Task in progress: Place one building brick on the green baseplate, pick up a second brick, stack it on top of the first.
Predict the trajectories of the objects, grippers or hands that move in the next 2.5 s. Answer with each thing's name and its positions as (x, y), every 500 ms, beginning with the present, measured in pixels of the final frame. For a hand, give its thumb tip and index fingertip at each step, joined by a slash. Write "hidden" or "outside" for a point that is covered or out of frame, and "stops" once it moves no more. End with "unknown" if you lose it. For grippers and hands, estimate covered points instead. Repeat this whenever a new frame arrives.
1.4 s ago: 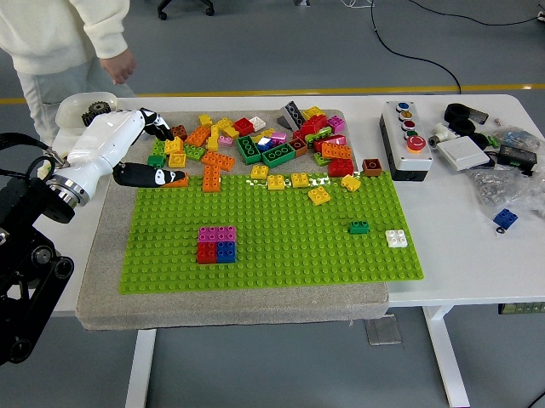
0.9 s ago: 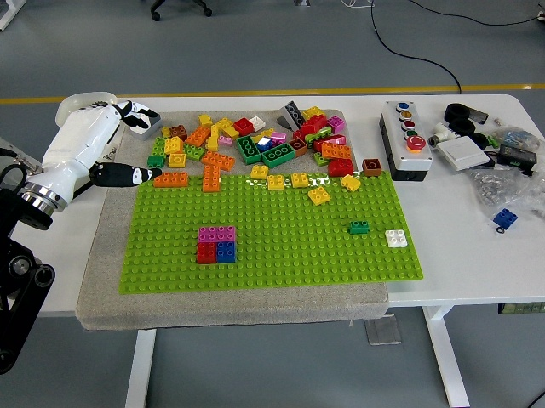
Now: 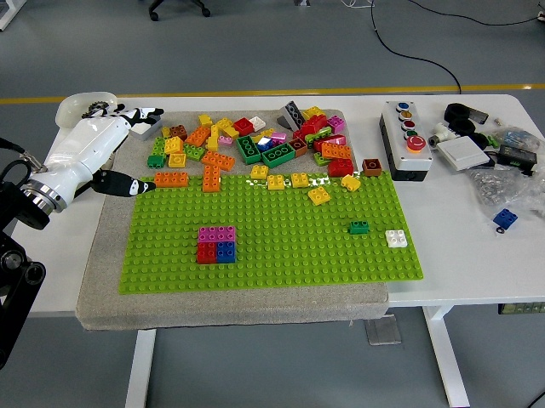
white five-fingered robot hand: (156, 185)/(163, 111) (159, 166)/(163, 84) (163, 150)/(160, 64) (160, 145)/(158, 59) (161, 142)/(155, 56) (160, 141)/(153, 55)

